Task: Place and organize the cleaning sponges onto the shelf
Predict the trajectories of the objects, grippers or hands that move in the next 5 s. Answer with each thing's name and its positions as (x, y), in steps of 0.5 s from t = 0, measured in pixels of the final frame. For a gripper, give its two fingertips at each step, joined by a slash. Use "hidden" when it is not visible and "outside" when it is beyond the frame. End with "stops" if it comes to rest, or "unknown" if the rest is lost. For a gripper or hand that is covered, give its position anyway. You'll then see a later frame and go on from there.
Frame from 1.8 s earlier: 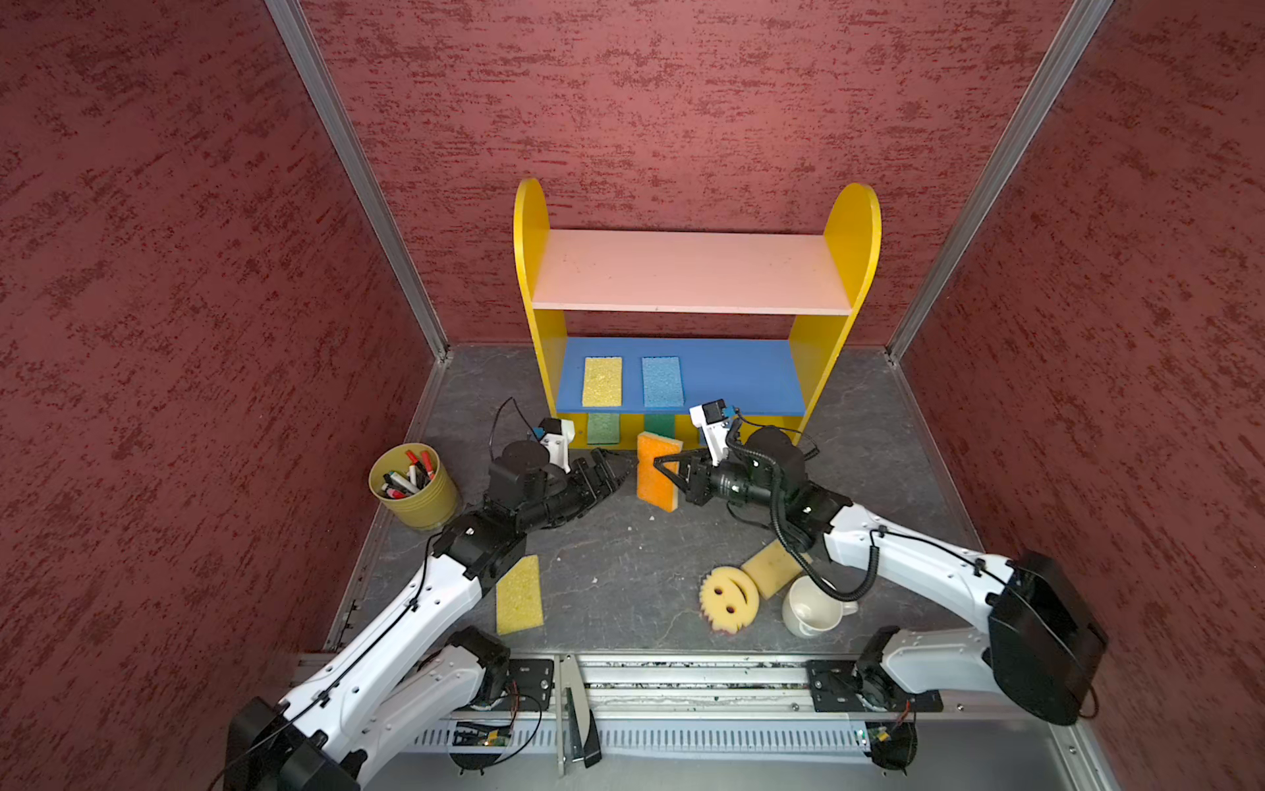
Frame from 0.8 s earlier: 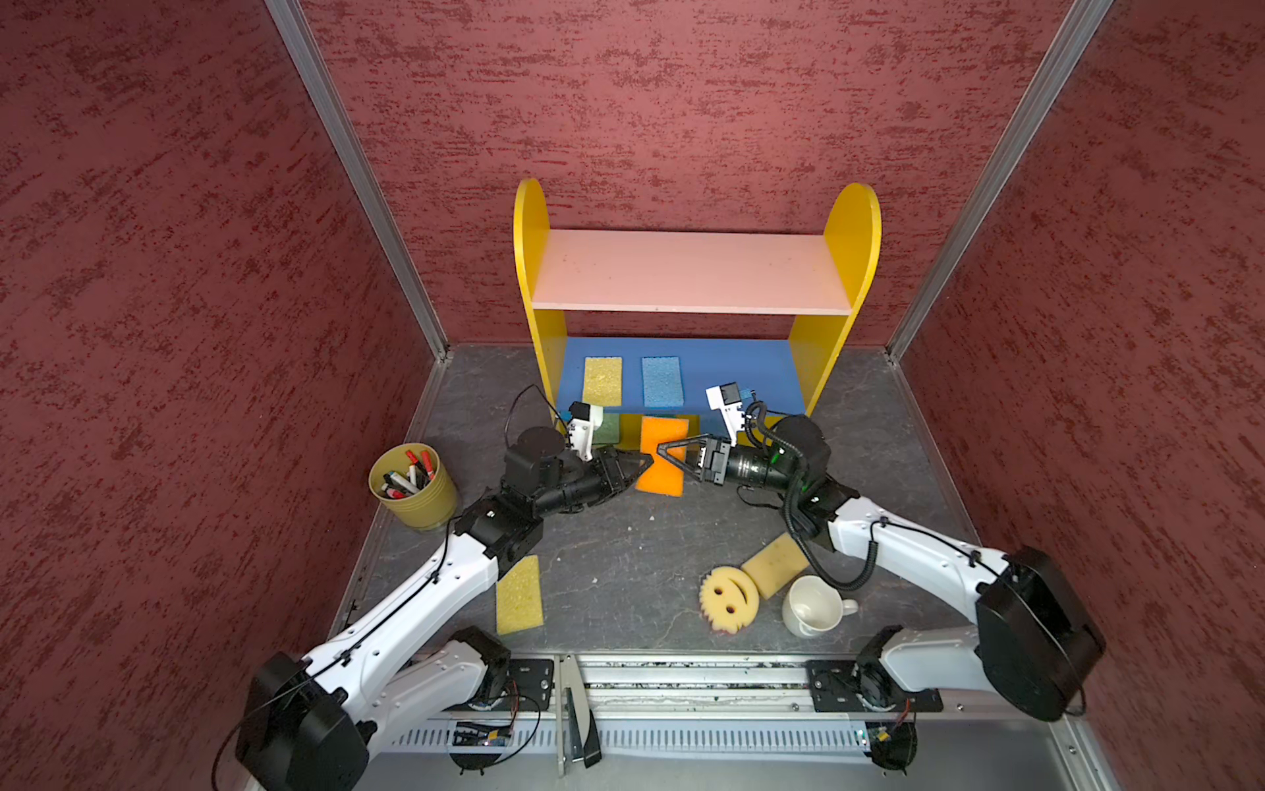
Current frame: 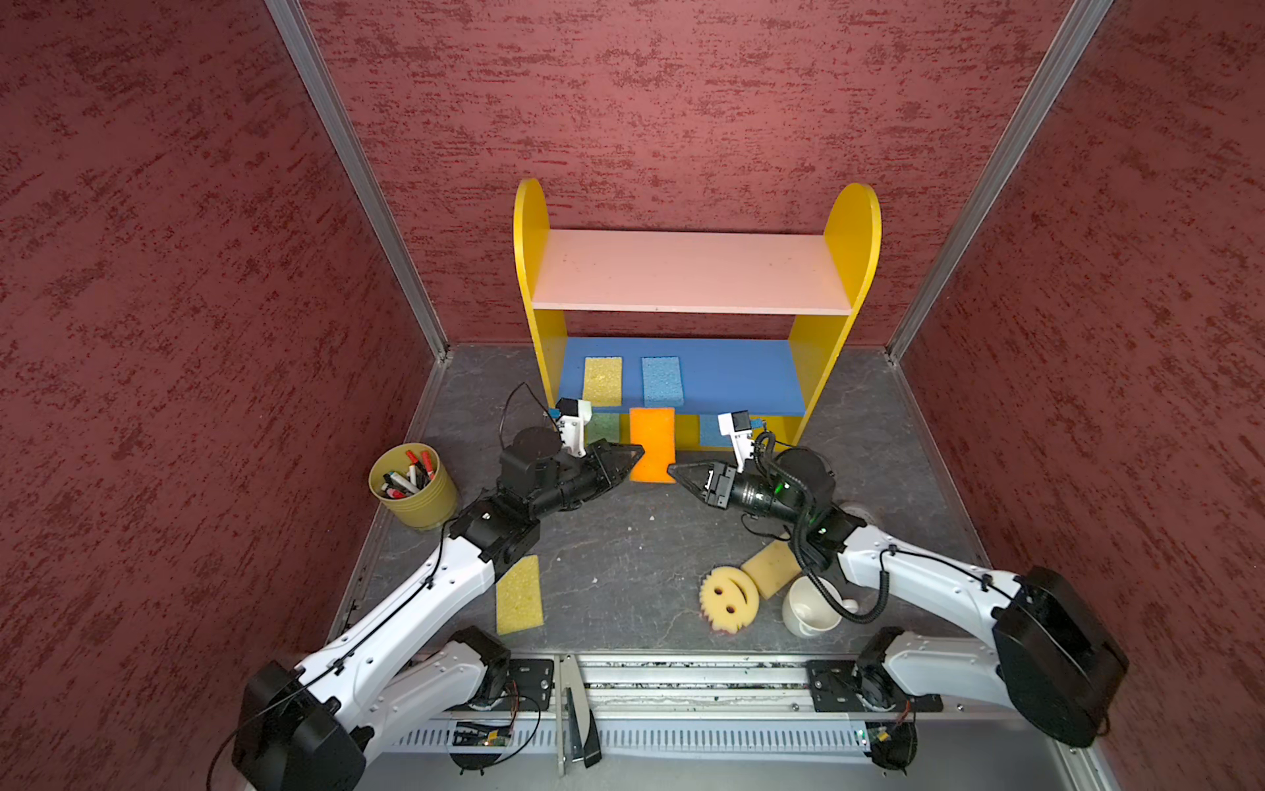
orange sponge: (652, 445) (675, 417) (699, 411) (716, 400) (715, 396) (712, 395) (710, 395) (710, 394) (710, 394) (712, 385) (717, 374)
robot's left gripper: (641, 451)/(643, 450) (617, 456)/(639, 441) (555, 461)/(577, 440) (559, 468)/(581, 443) stops
robot's right gripper: (666, 470)/(668, 471) (681, 452)/(681, 452) (713, 429)/(713, 429) (729, 419)/(729, 419) (726, 413)/(726, 413) (727, 412)/(727, 412) (727, 412)/(727, 412) (727, 411)/(727, 411) (726, 411)/(730, 412) (728, 406)/(728, 406) (734, 394)/(734, 394)

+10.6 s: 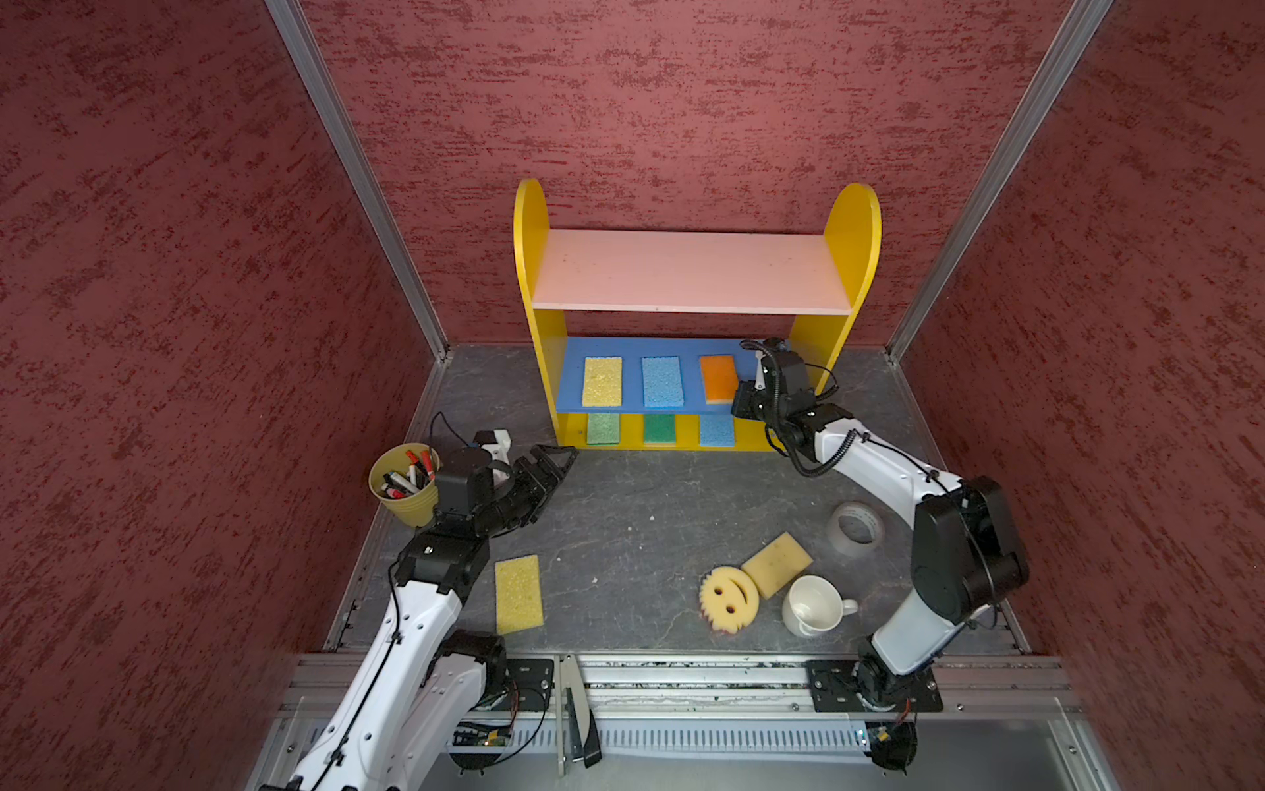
light blue sponge: (662, 382) (662, 382) (662, 382) (662, 382) (662, 382) (662, 382) (662, 382) (660, 382) (657, 381) (653, 384) (626, 405)
robot's left gripper: (557, 481)/(576, 451) (557, 480)/(576, 451) (557, 480)/(576, 451) (557, 480)/(576, 451) (557, 480)/(576, 451) (557, 480)/(576, 451) (555, 482)/(574, 453) (552, 482)/(571, 452) (551, 482)/(570, 452) (555, 478)/(573, 449) (603, 448)/(627, 424)
robot's right gripper: (740, 391)/(740, 391) (744, 395)/(744, 395) (744, 397)/(744, 397) (746, 395)/(746, 395) (741, 393)/(751, 396) (723, 389)/(736, 391) (678, 390)/(695, 390) (670, 396)/(685, 396) (675, 396)/(675, 396) (683, 389)/(683, 389) (660, 415)/(660, 415)

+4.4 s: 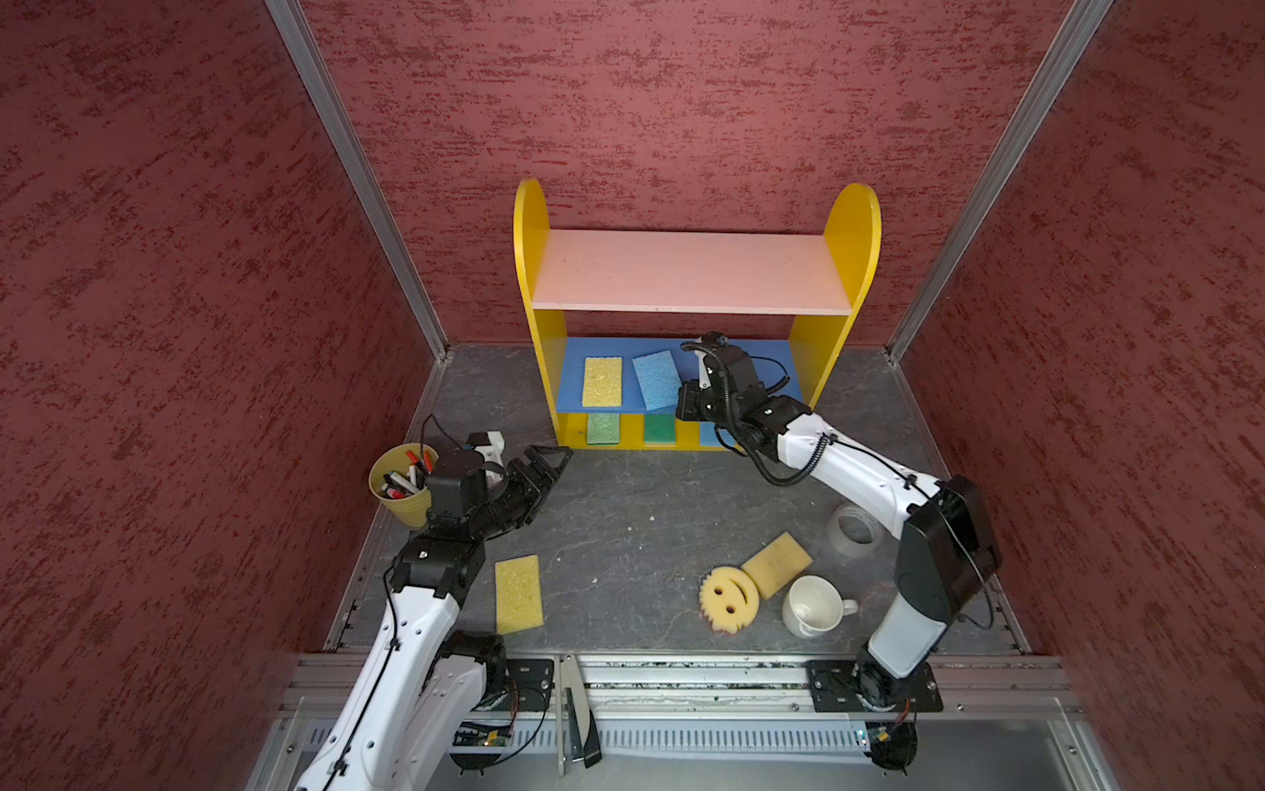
light blue sponge: (658, 380) (631, 401) (615, 401) (606, 340) (601, 295) (598, 282) (604, 269) stops
robot's left gripper: (552, 481)/(570, 451) (596, 459)/(619, 433) (617, 418)/(628, 408) (611, 357)/(614, 356) (611, 285)/(614, 284) (608, 285)/(609, 284) (586, 296)/(600, 279) (506, 324)/(534, 308) (528, 345)/(556, 326) (554, 350)/(582, 331) (566, 348)/(595, 330)
robot's right gripper: (681, 392)/(681, 392) (670, 408)/(670, 408) (641, 429)/(641, 429) (628, 390)/(644, 389) (645, 311)/(657, 311) (613, 304)/(624, 307) (618, 301)/(618, 301) (612, 269)/(612, 269) (610, 290)/(610, 290) (604, 283)/(616, 288) (606, 276)/(623, 283)

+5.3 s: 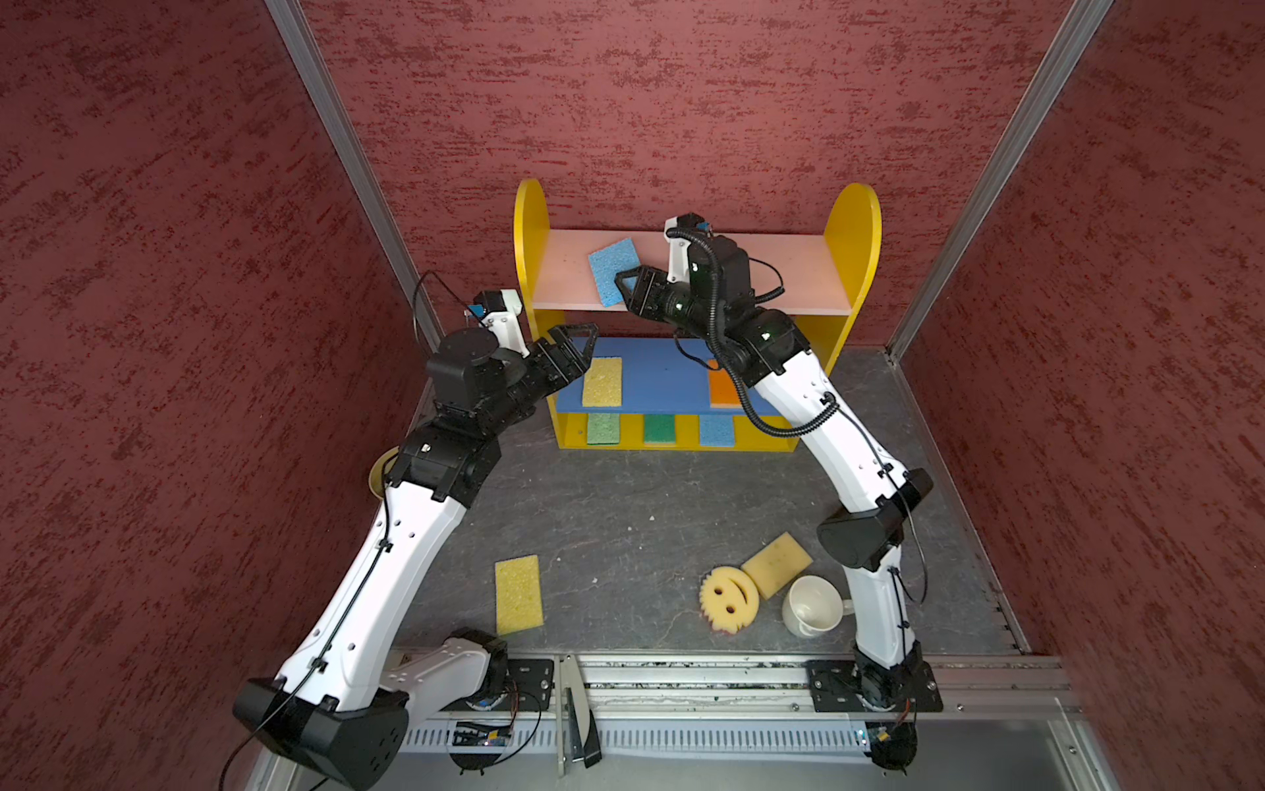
robot's left gripper: (567, 345)/(595, 327) (569, 345)/(598, 327) (568, 344)/(597, 327) (595, 321)/(604, 316) (593, 305)/(602, 300) (578, 301)/(592, 295) (560, 316)/(577, 307) (512, 327)/(531, 315) (515, 335)/(534, 322) stops
robot's right gripper: (621, 276)/(641, 281) (618, 290)/(643, 290) (611, 295)/(636, 295) (615, 288)/(641, 290) (611, 288)/(637, 290) (625, 276)/(651, 278) (623, 288)/(623, 288) (606, 306)/(606, 306) (608, 298)/(608, 298) stops

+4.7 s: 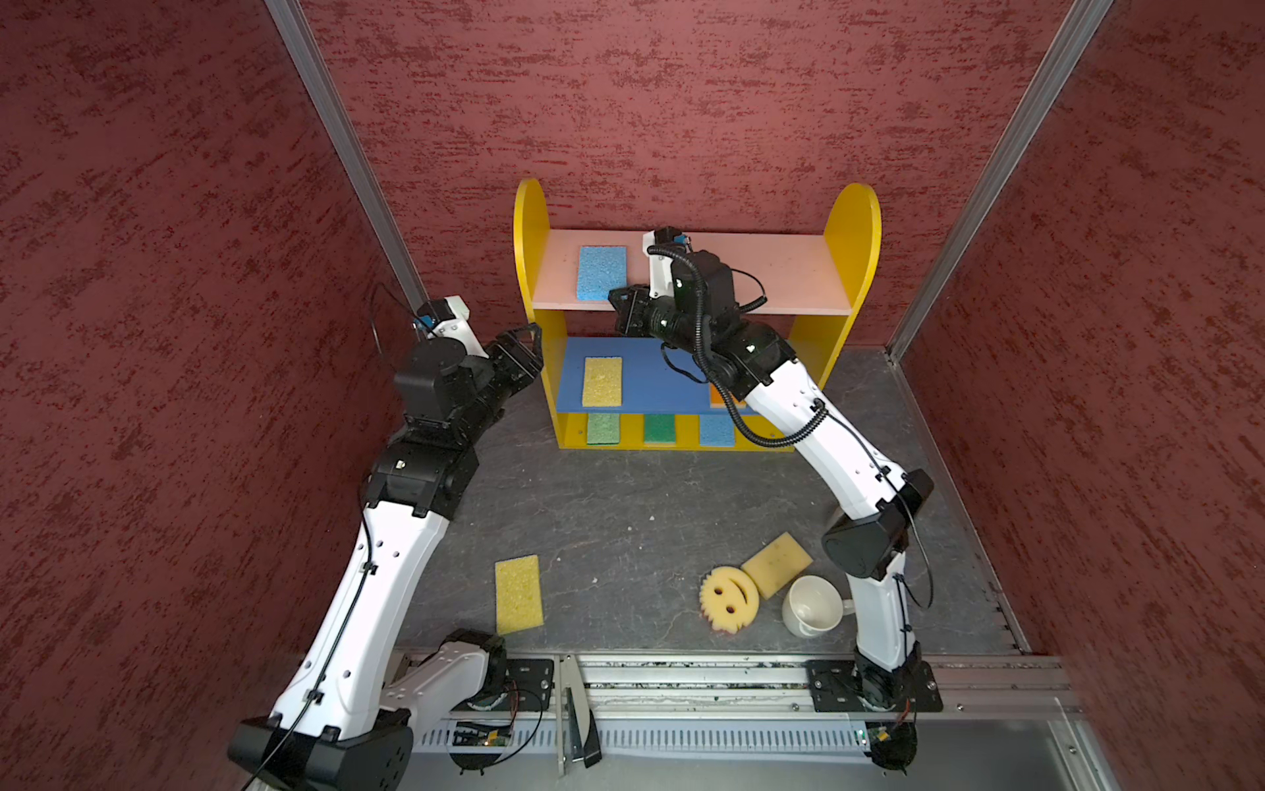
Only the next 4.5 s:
yellow rectangular sponge: (518, 593) (518, 593) (518, 593) (518, 593) (518, 593) (518, 593) (523, 592) (576, 565) (614, 520) (632, 502)
robot's left gripper: (518, 341)/(537, 327) (523, 343)/(542, 328) (519, 358)/(542, 341) (475, 461)/(510, 433) (462, 533)/(498, 489) (471, 551)/(501, 509) (468, 557)/(497, 513) (486, 554)/(510, 515) (543, 526)/(569, 497) (594, 501)/(614, 483)
robot's right gripper: (614, 293)/(614, 293) (613, 295)/(613, 295) (681, 333)/(681, 333) (696, 449)/(705, 447) (616, 557)/(637, 543) (544, 575)/(562, 559) (518, 582)/(533, 570) (577, 556)/(577, 556) (627, 503)/(627, 503) (649, 489)/(649, 489)

